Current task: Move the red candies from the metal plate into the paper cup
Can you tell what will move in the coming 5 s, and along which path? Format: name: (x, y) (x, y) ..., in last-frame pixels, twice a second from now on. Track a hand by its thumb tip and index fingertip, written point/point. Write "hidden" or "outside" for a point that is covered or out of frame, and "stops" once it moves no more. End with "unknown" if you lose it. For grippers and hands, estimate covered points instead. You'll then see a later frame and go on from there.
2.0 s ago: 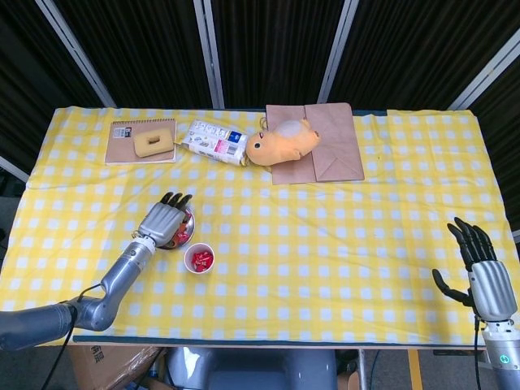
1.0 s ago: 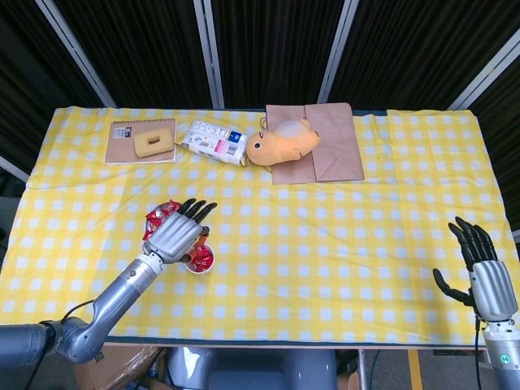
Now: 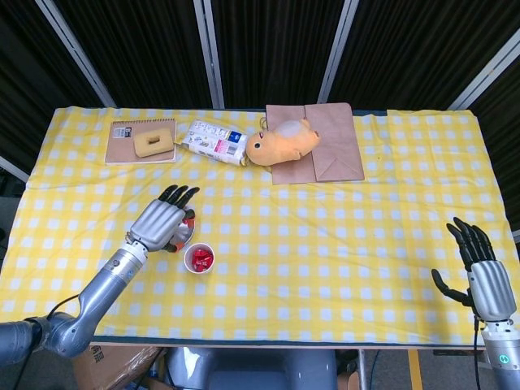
red wrapped candy: hidden (164, 240) (164, 240) (164, 240) (164, 240) (164, 240) (167, 238) (173, 237) stops
left robot hand: (181, 245)/(190, 224) (156, 248)/(167, 222) (152, 243)/(161, 214) (159, 242)/(168, 213) (154, 242)/(165, 212) (154, 240)/(165, 209) (160, 241)/(173, 210) (169, 240)/(182, 205) (168, 238)/(180, 207) (168, 246)/(182, 217) (169, 246)/(183, 219)

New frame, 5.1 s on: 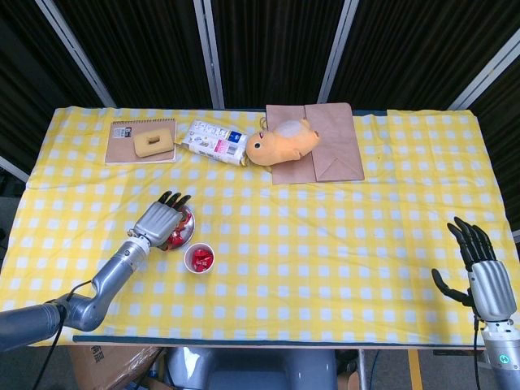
red wrapped candy: (175, 237) (175, 237) (177, 236) (175, 230) (174, 228) (180, 225) (199, 240) (204, 254) (202, 259) (199, 262) (197, 262)
left robot hand: (169, 245)/(184, 219) (168, 244)/(184, 219) (172, 241)/(184, 226) (172, 236)/(180, 222) (171, 234)/(178, 221) (177, 232)/(184, 221) (195, 246)/(202, 237) (201, 261)/(208, 252) (200, 267)/(213, 249) (184, 253)/(195, 230) (160, 241)/(170, 216)

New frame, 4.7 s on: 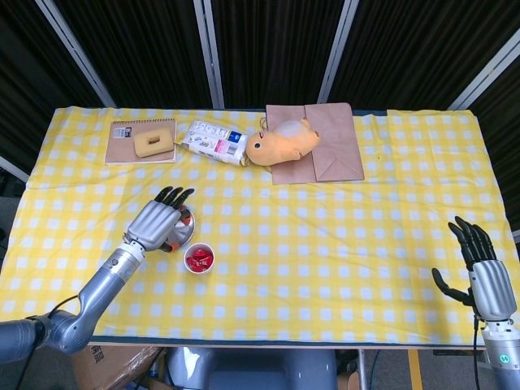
red wrapped candy: hidden (156, 236) (156, 236) (156, 236) (156, 236) (158, 236) (162, 235) (168, 232) stops
left robot hand: (176, 245)/(186, 222) (149, 239)/(159, 212) (145, 239)/(163, 194) (144, 239)/(154, 220) (133, 249)/(144, 233) (141, 247)/(149, 231) (149, 246)/(156, 228) (156, 244)/(163, 224) (155, 247)/(164, 220) (161, 241)/(169, 217) (160, 241)/(168, 218)

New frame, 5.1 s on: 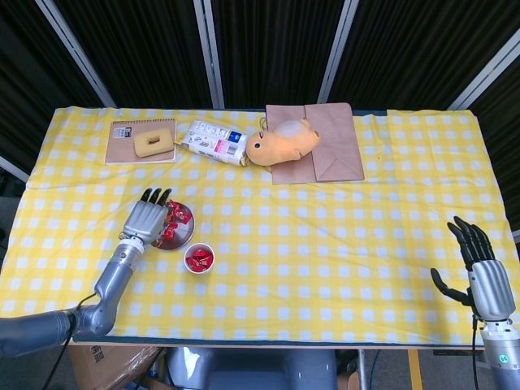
red wrapped candy: (169, 232) (170, 232) (173, 230) (175, 226) (174, 222) (174, 222) (190, 239) (202, 256) (205, 260) stops
left robot hand: (160, 241)/(168, 218) (163, 239)/(170, 220) (167, 236)/(173, 221) (171, 233)/(175, 220) (169, 228)/(174, 216) (171, 229)/(176, 216) (187, 245)/(193, 235) (195, 261)/(203, 248) (192, 257)/(201, 236) (169, 243)/(178, 216) (144, 231)/(151, 212)

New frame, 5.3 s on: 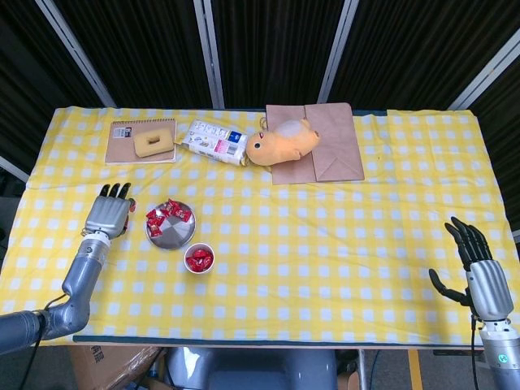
red wrapped candy: (155, 218) (156, 218) (165, 219) (171, 220) (171, 220) (171, 220) (175, 222) stops
left robot hand: (127, 223)/(132, 209) (138, 227)/(144, 213) (150, 231)/(156, 213) (156, 237)/(162, 213) (153, 235)/(160, 209) (155, 233)/(162, 208) (168, 230)/(173, 213) (173, 231)/(178, 213) stops

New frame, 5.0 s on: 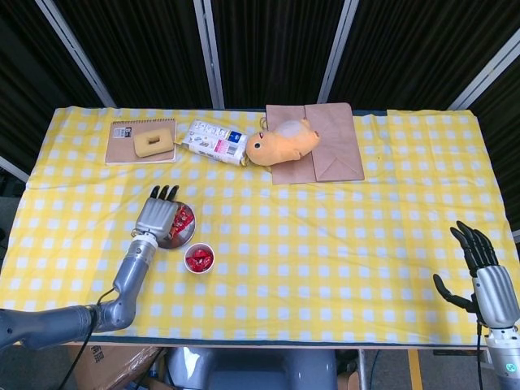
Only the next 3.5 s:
red wrapped candy: (178, 223) (180, 225) (180, 222) (188, 221) (206, 245) (200, 247) stops
left robot hand: (173, 231)/(178, 216) (175, 230)/(180, 218) (175, 226)/(180, 215) (183, 225)/(188, 214) (201, 247)/(208, 236) (198, 253)/(207, 235) (179, 250)/(188, 216) (152, 247)/(158, 202)

